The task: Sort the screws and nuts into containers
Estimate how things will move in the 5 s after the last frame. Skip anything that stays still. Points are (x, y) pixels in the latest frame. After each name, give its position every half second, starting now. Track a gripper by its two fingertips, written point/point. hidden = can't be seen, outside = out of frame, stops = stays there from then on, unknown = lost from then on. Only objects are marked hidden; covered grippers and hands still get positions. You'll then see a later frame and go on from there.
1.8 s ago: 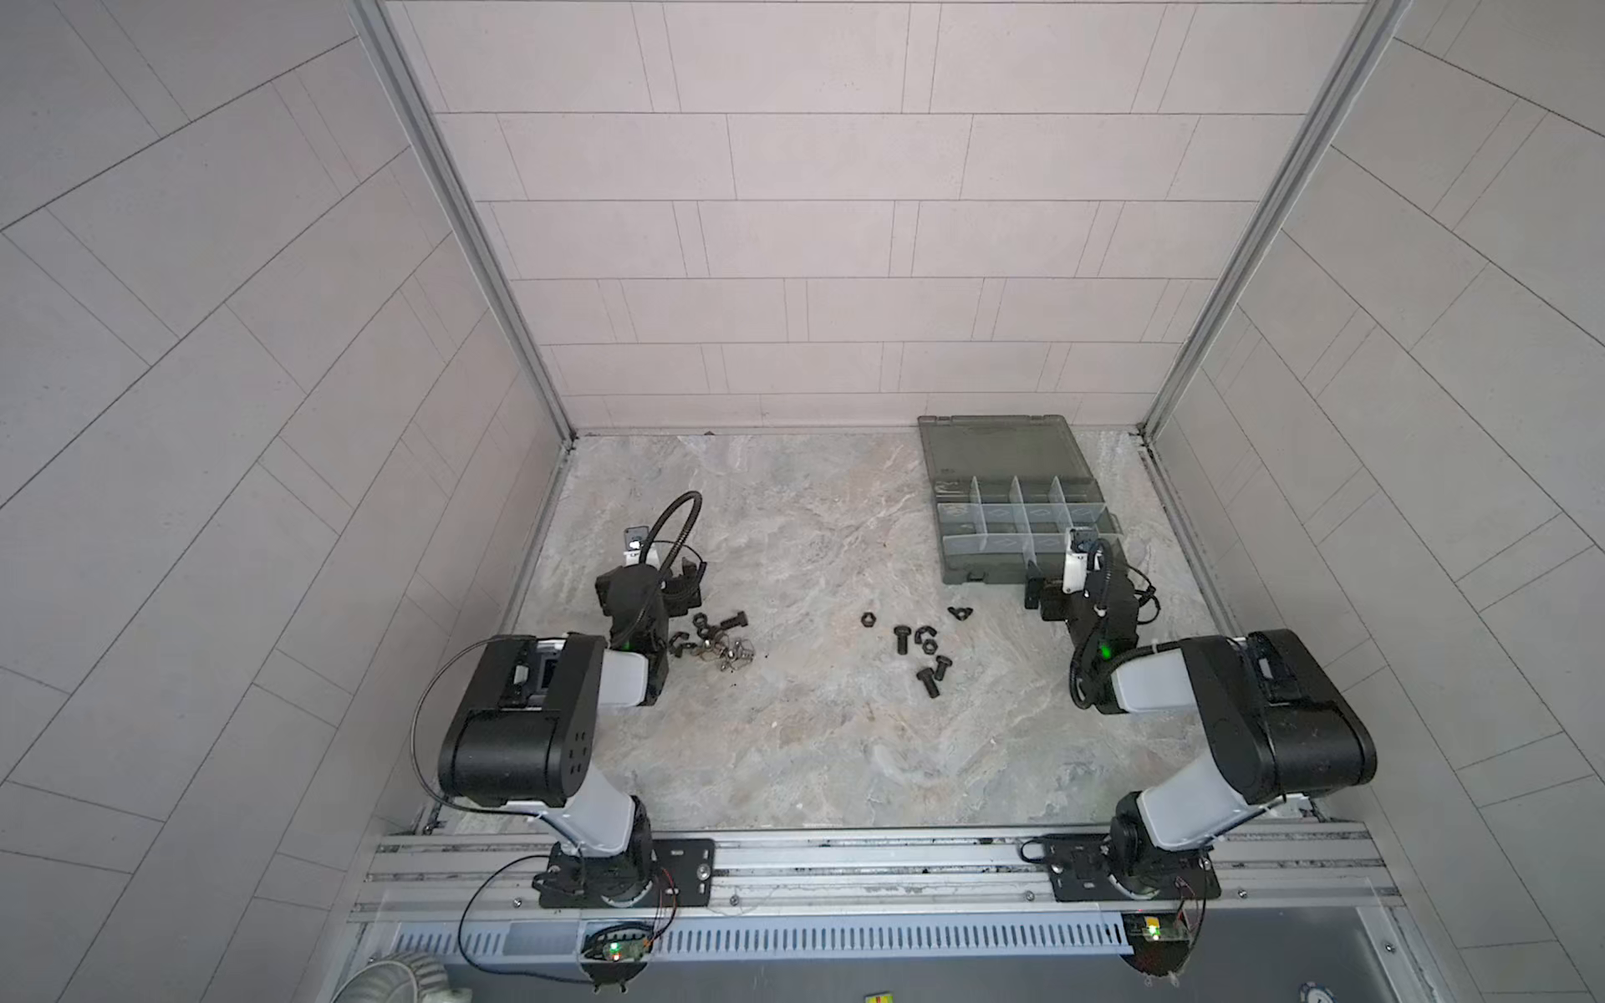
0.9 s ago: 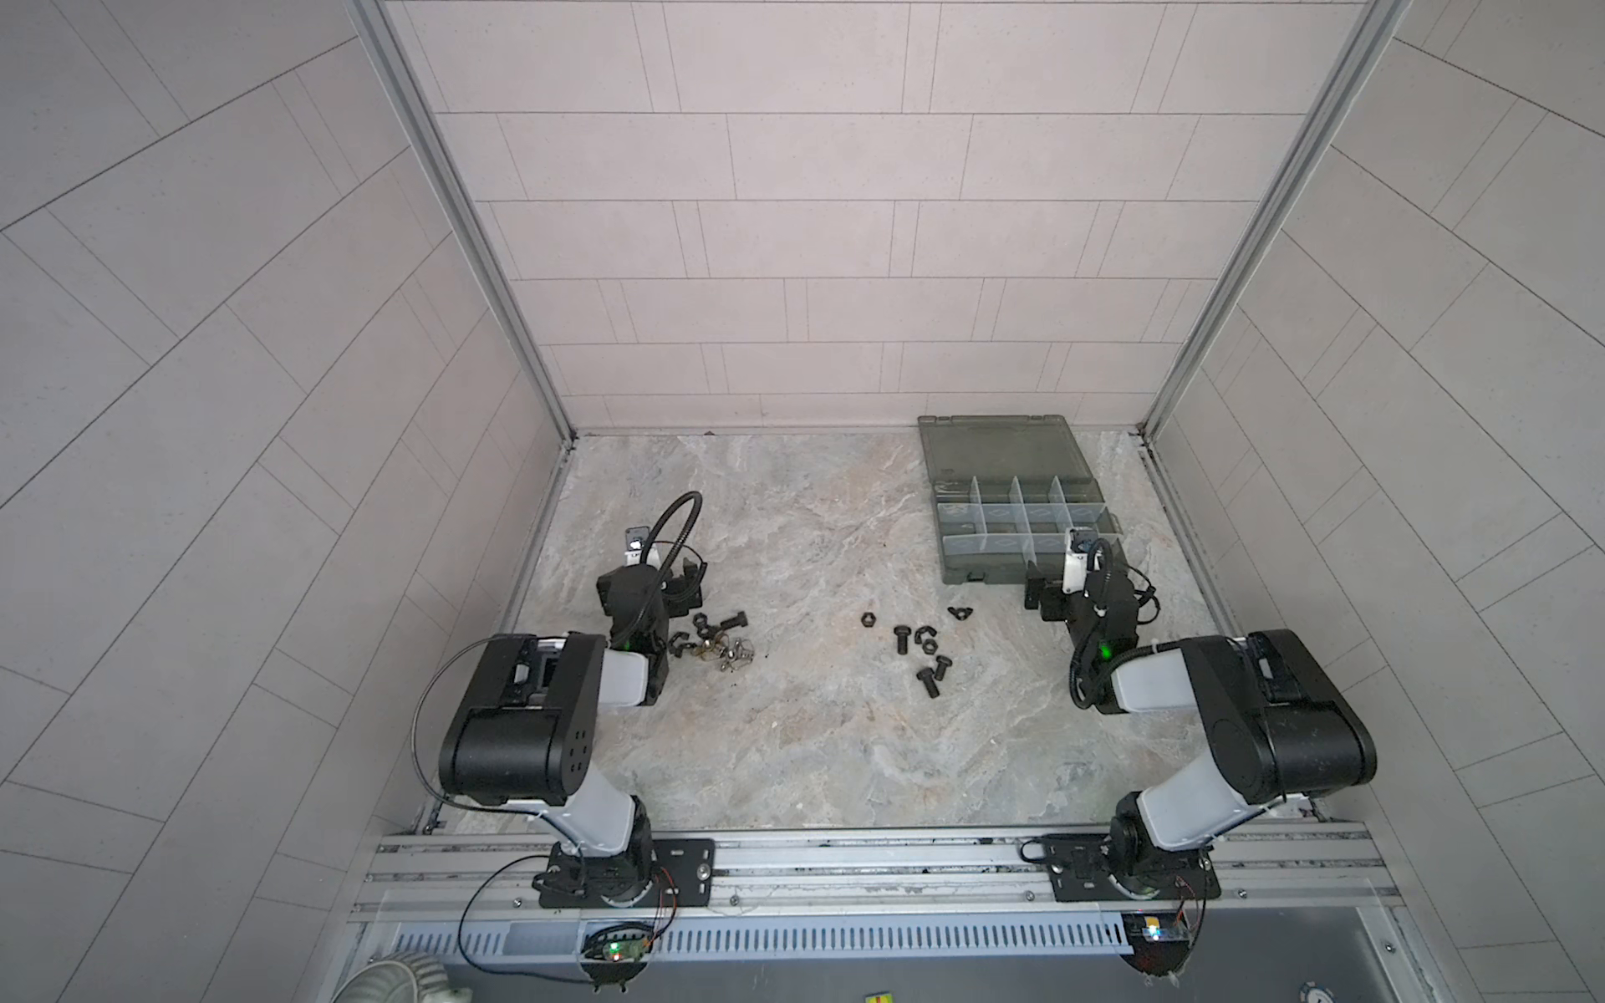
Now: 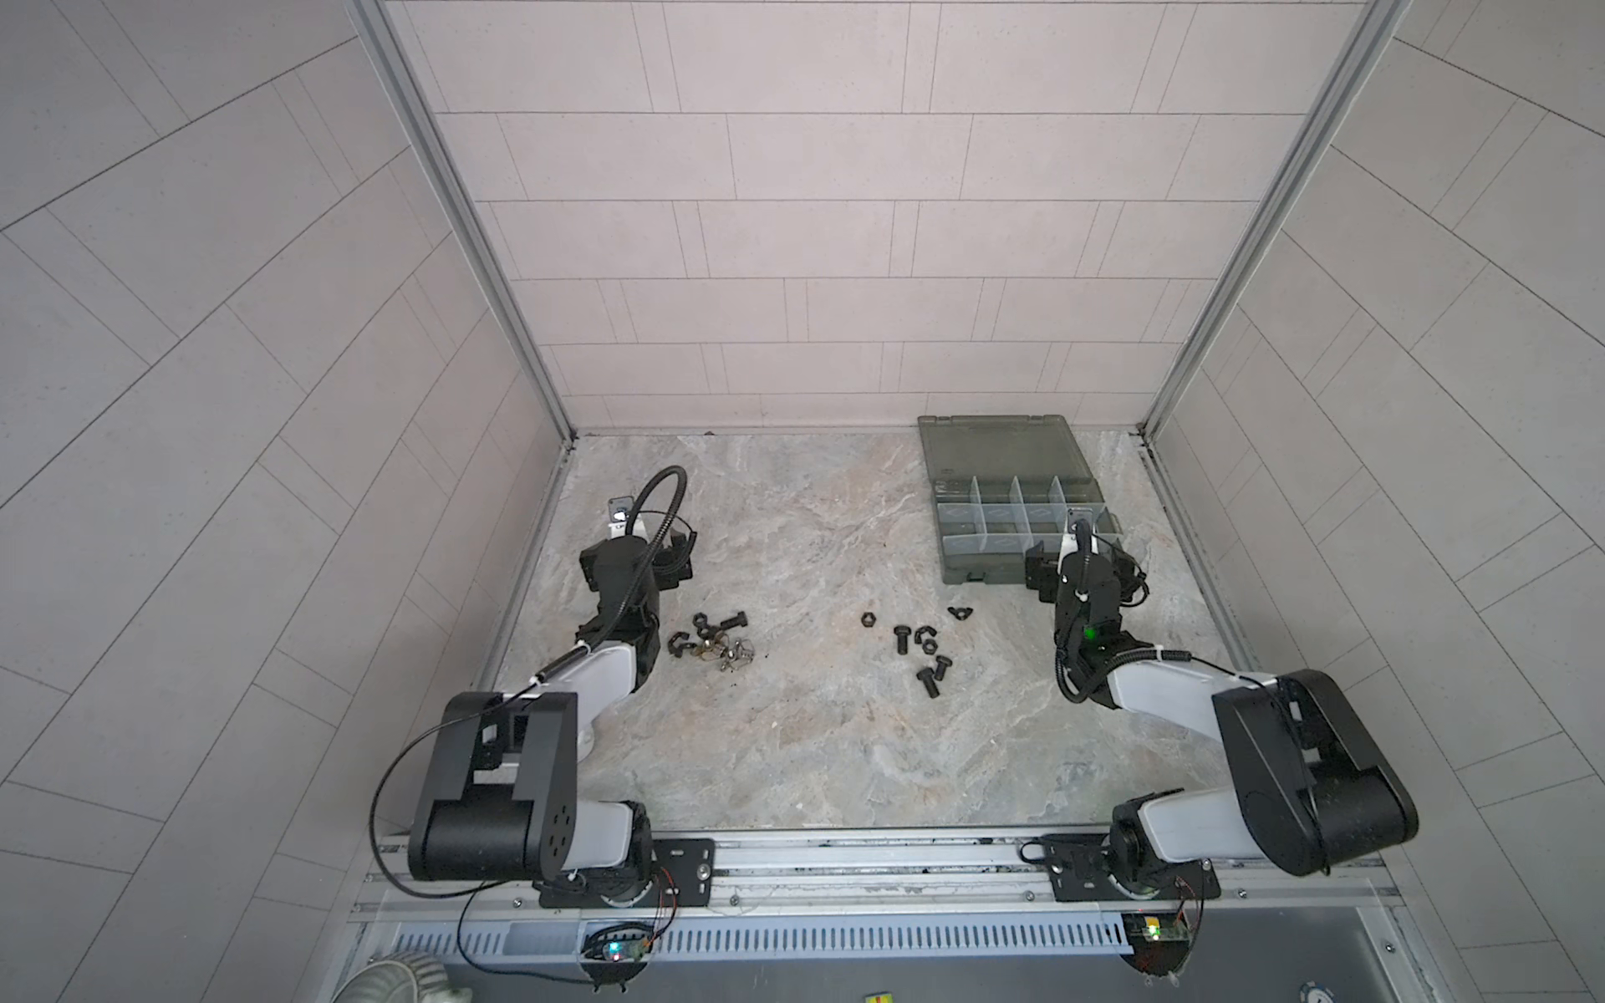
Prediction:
gray compartment organizer box: (1016, 499) (1016, 499) (1014, 499) (1013, 499) (1011, 499) (970, 500) (924, 500) (896, 503) stops
left gripper: (655, 577)/(687, 574) (707, 504)/(737, 499) (715, 518)/(745, 513) (713, 554)/(743, 550) (710, 590)/(740, 587) (703, 608)/(733, 606) (697, 620)/(727, 616) (693, 626)/(723, 621) (730, 593)/(755, 589) (786, 554)/(805, 554) (831, 560)/(850, 561)
right gripper: (1028, 584)/(1053, 594) (1024, 522)/(1049, 532) (996, 516)/(1019, 523) (961, 524)/(982, 528) (927, 532)/(945, 533) (880, 536)/(897, 536) (834, 540)/(851, 540) (806, 545)/(823, 545) (876, 554)/(894, 558) (962, 594)/(978, 603) (956, 643)/(973, 653)

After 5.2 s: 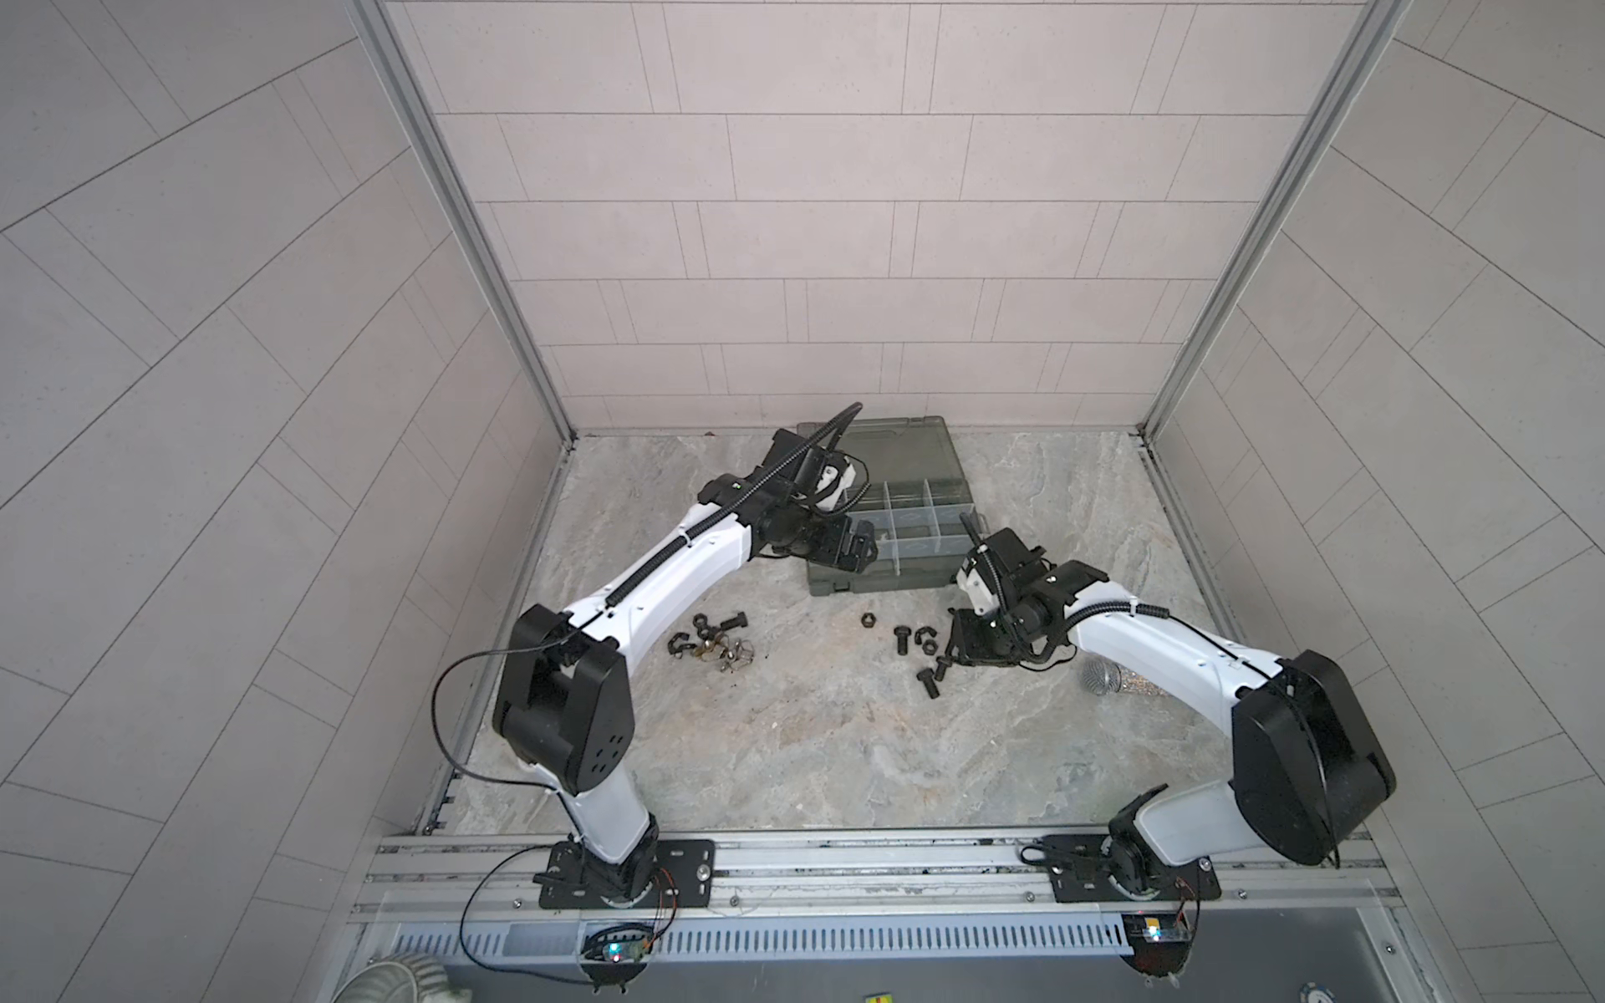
right gripper: (948, 654)/(966, 664) (935, 662)/(953, 672) (934, 664)/(949, 672) (939, 665)/(952, 672) (949, 667)/(959, 672) (952, 664)/(962, 671) (957, 662)/(967, 668) (956, 629)/(967, 634) (959, 580)/(970, 585) (956, 554)/(966, 559) (958, 552)/(970, 558)

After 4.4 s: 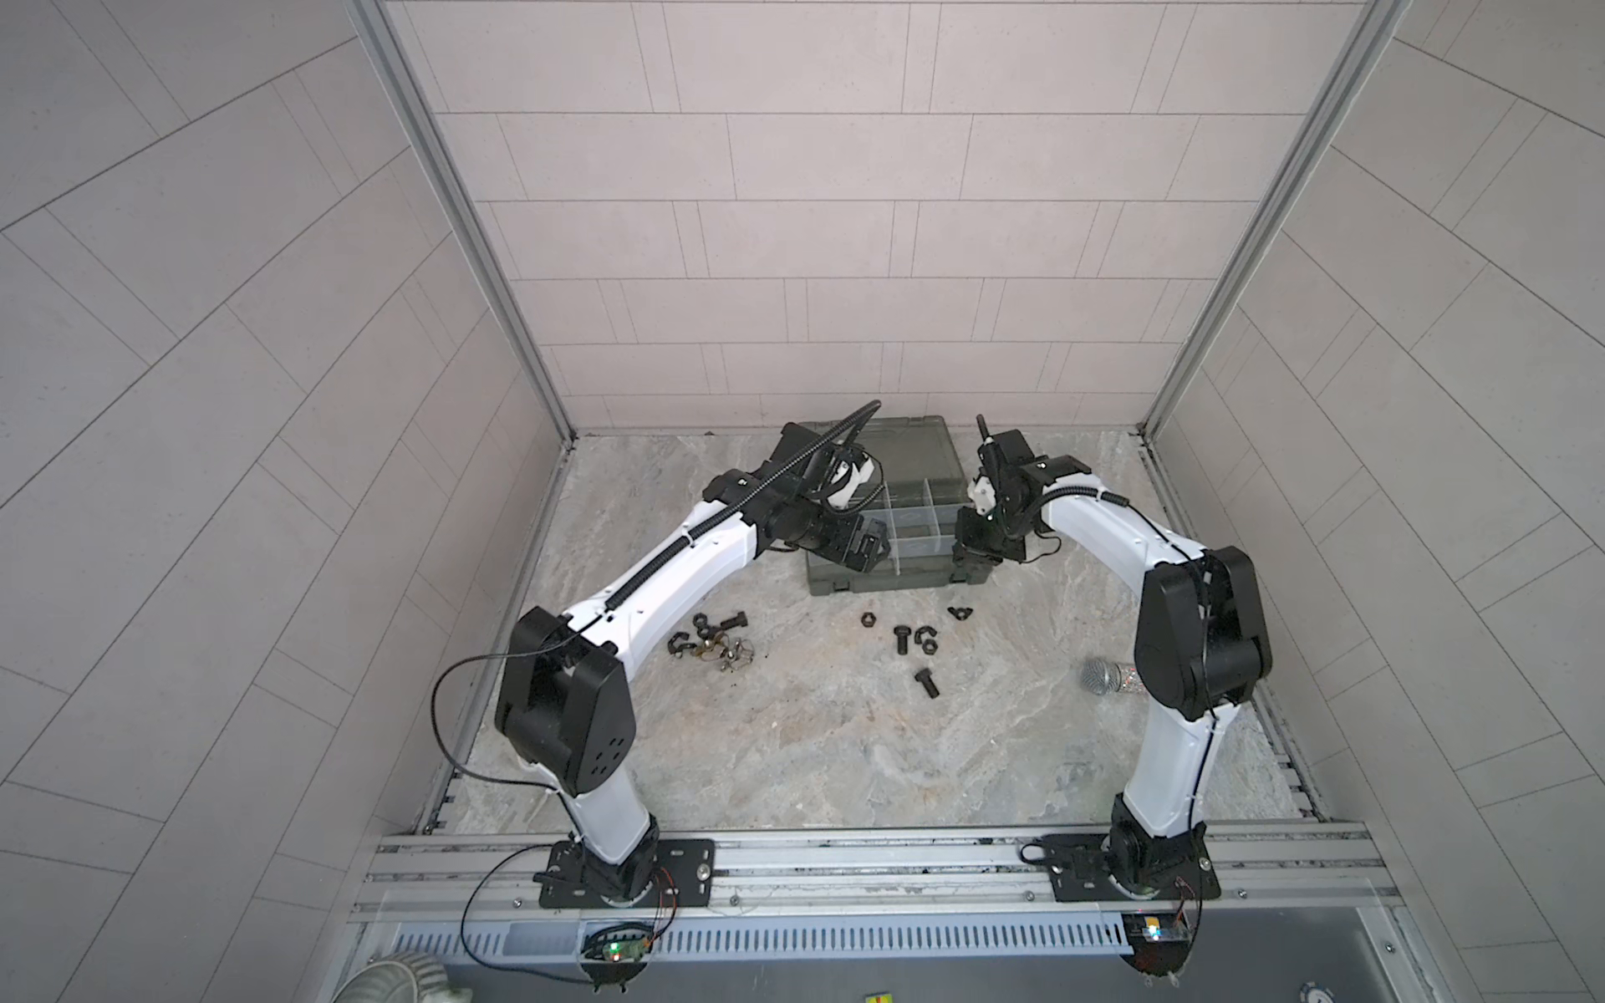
black bolt: (928, 682) (928, 682) (928, 682) (928, 682) (928, 682) (928, 682) (927, 682) (925, 682) hidden hidden (958, 562)
left gripper: (855, 567)/(875, 564) (849, 564)/(869, 560) (844, 561)/(864, 556) (838, 564)/(858, 562) (828, 578)/(848, 576) (815, 592)/(835, 590) (801, 601)/(822, 602) (808, 597)/(828, 598) (825, 581)/(845, 578) (834, 568)/(854, 566) (839, 561)/(859, 558)
right gripper: (955, 554)/(966, 559) (957, 552)/(969, 558) (959, 550)/(973, 557) (966, 552)/(980, 559) (942, 625)/(959, 634) (924, 674)/(941, 684) (918, 681)/(933, 690) (917, 649)/(928, 655) (923, 583)/(933, 588) (942, 556)/(952, 561) (943, 548)/(958, 555)

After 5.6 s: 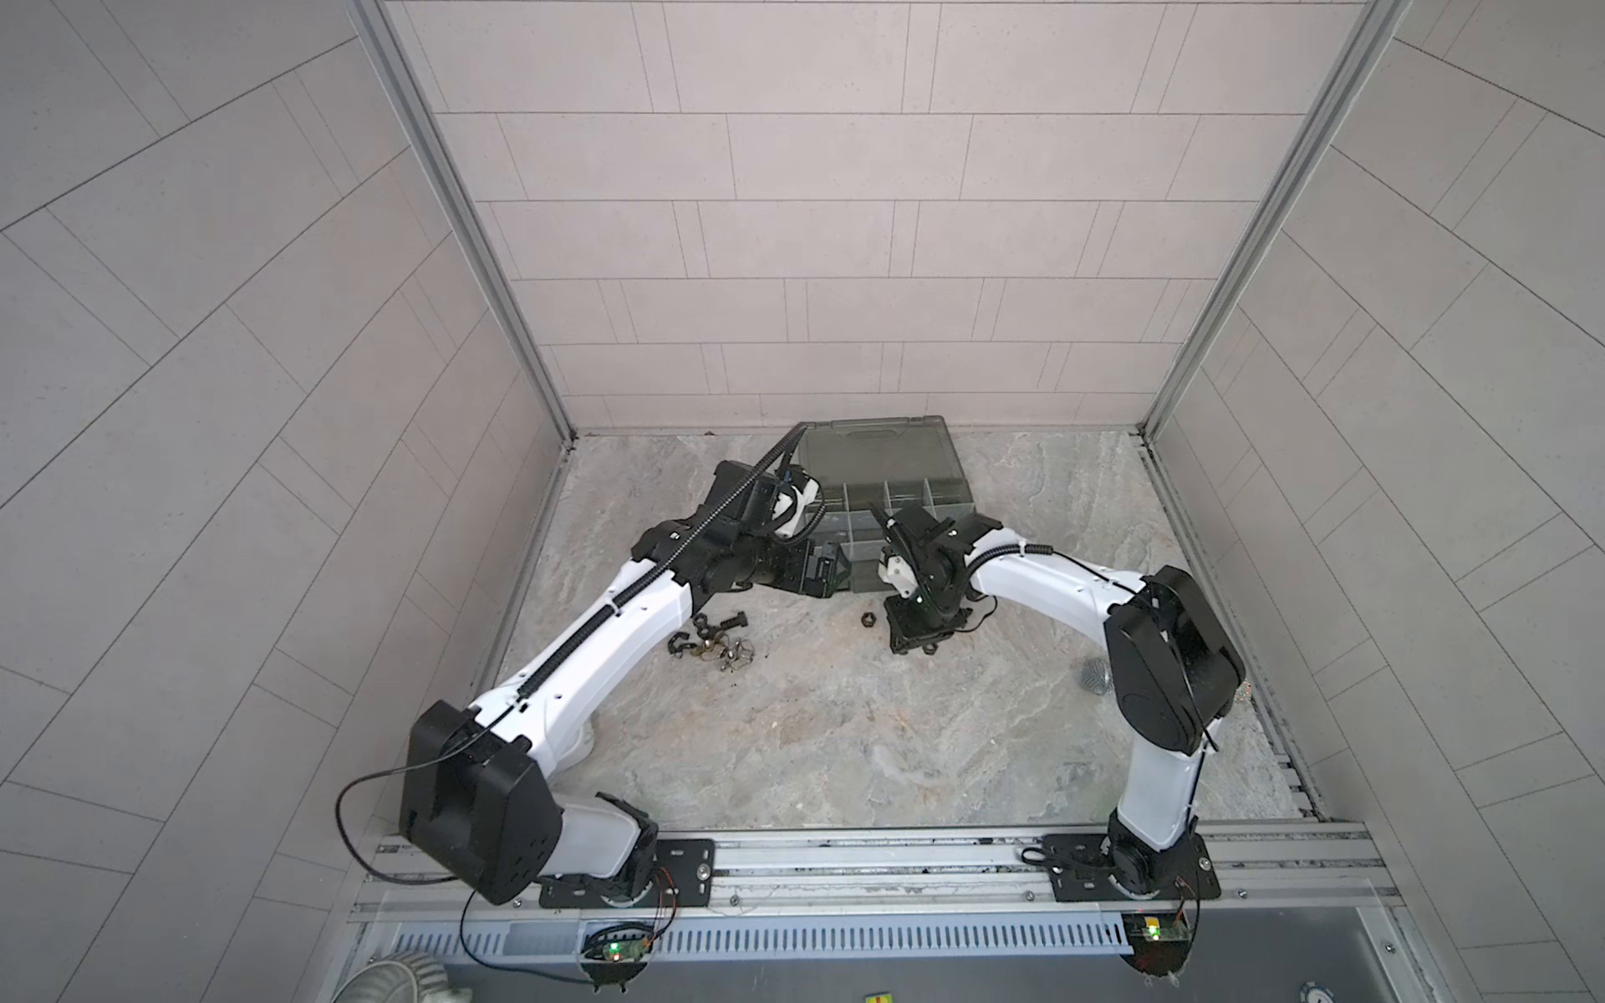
black bolt: (903, 637) hidden hidden hidden hidden hidden (955, 557) hidden hidden (955, 557) (955, 557)
left gripper: (818, 594)/(838, 592) (800, 607)/(820, 607) (795, 609)/(815, 609) (805, 602)/(825, 599) (828, 567)/(848, 564) (840, 557)/(860, 554) (805, 562)/(823, 559) (750, 604)/(769, 603) (725, 627)/(747, 627) stops
right gripper: (890, 644)/(910, 649) (890, 649)/(905, 652) (888, 642)/(900, 647) (890, 617)/(903, 622) (943, 544)/(955, 549) (948, 552)/(960, 557) (946, 537)/(960, 544) (923, 585)/(941, 591) (936, 600)/(953, 601) (950, 609)/(968, 607) (953, 609)/(971, 607)

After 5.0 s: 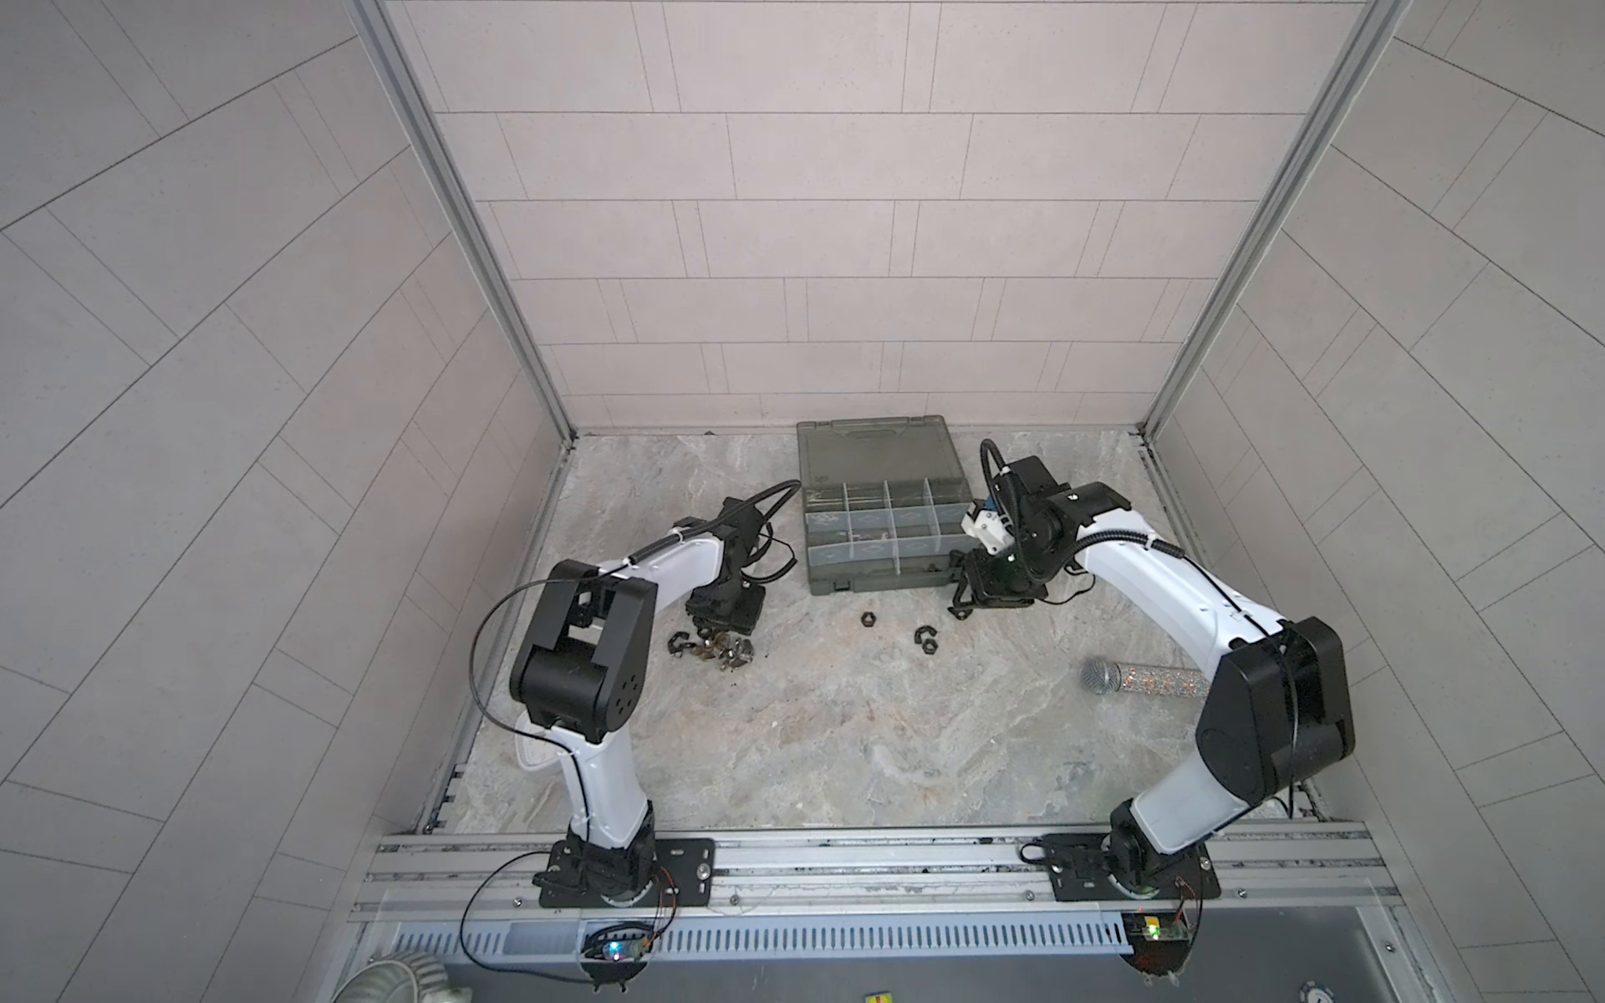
left gripper: (730, 629)/(742, 629) (740, 622)/(752, 622) (828, 581)/(839, 583) (899, 570)/(909, 570) (915, 574)/(926, 574) (915, 572)/(928, 572) (915, 567)/(935, 569) (800, 554)/(818, 554) (754, 598)/(774, 598) (731, 616)/(752, 612) (708, 634)/(730, 626)
right gripper: (953, 609)/(971, 607) (955, 607)/(973, 607) (980, 602)/(998, 605) (1003, 607)/(1021, 615) (1021, 596)/(1041, 618) (1021, 589)/(1041, 612) (1018, 589)/(1038, 609) (993, 602)/(1011, 614) (939, 616)/(958, 621) (924, 612)/(943, 614) (905, 607)/(923, 610)

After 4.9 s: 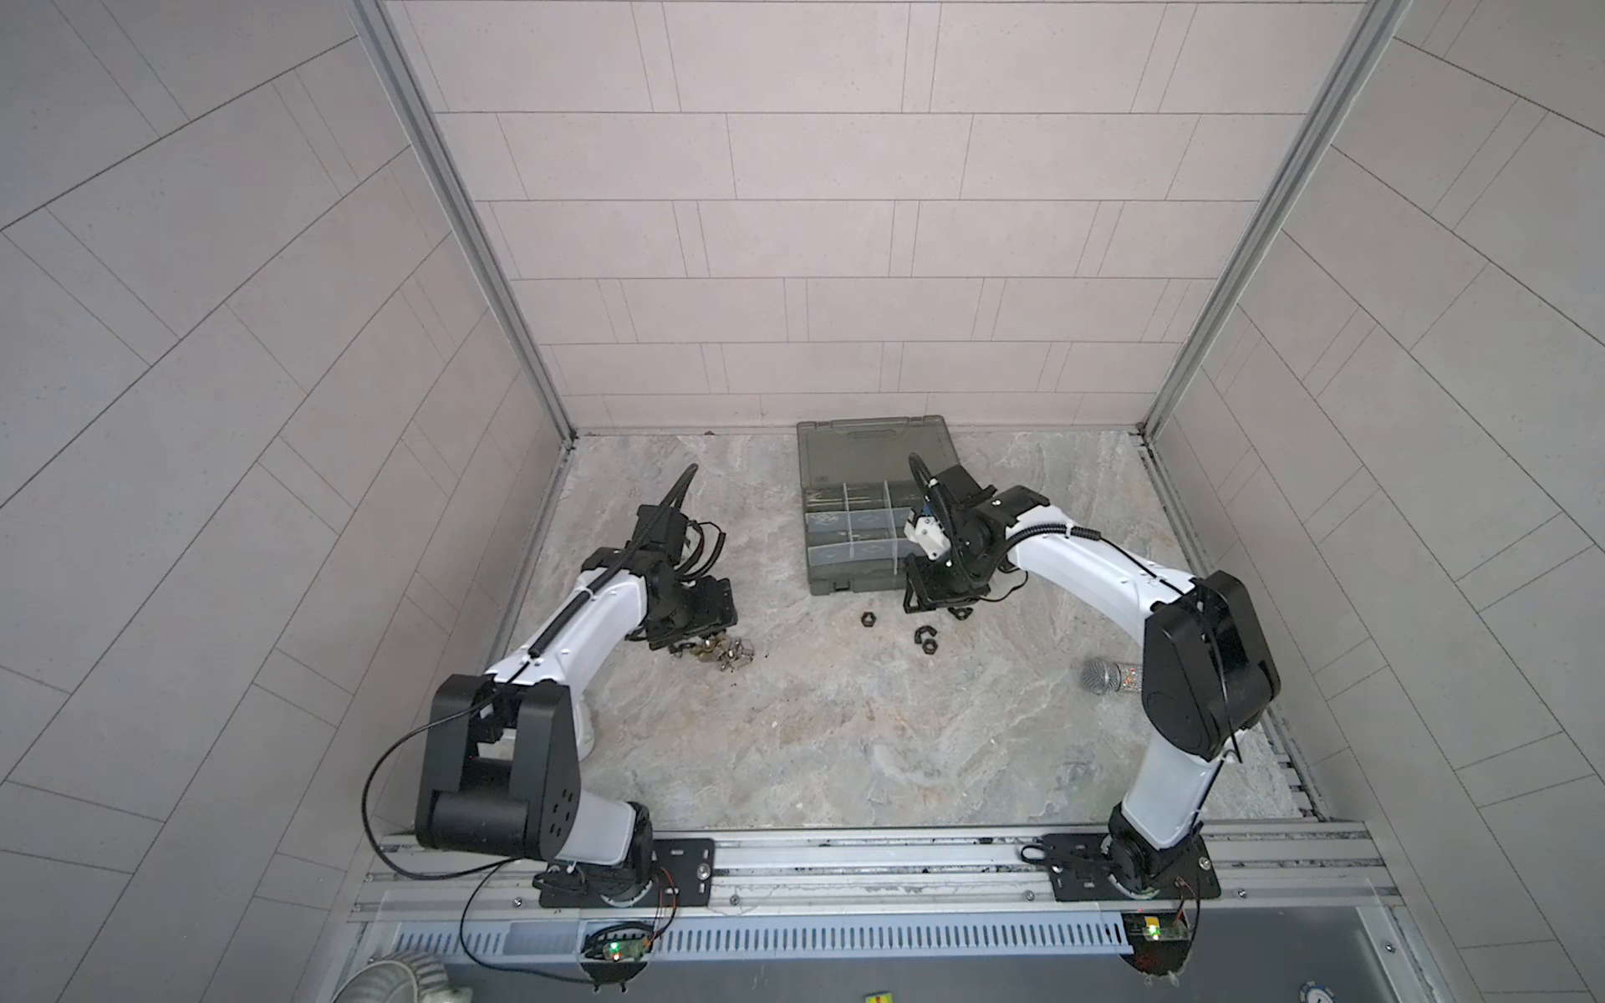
left gripper: (710, 629)/(732, 622) (700, 652)/(720, 642) (702, 652)/(718, 644) (704, 651)/(718, 644) (708, 648)/(719, 642) (722, 624)/(732, 621) (748, 585)/(758, 583) (809, 541)/(819, 538) (855, 528)/(865, 525) (867, 529)/(877, 526) (866, 529)/(881, 527)
right gripper: (905, 607)/(923, 609) (905, 609)/(923, 612) (915, 626)/(932, 623) (921, 631)/(938, 627) (928, 630)/(945, 629) (934, 626)/(952, 628) (941, 622)/(959, 627) (951, 616)/(969, 623) (967, 618)/(985, 624) stops

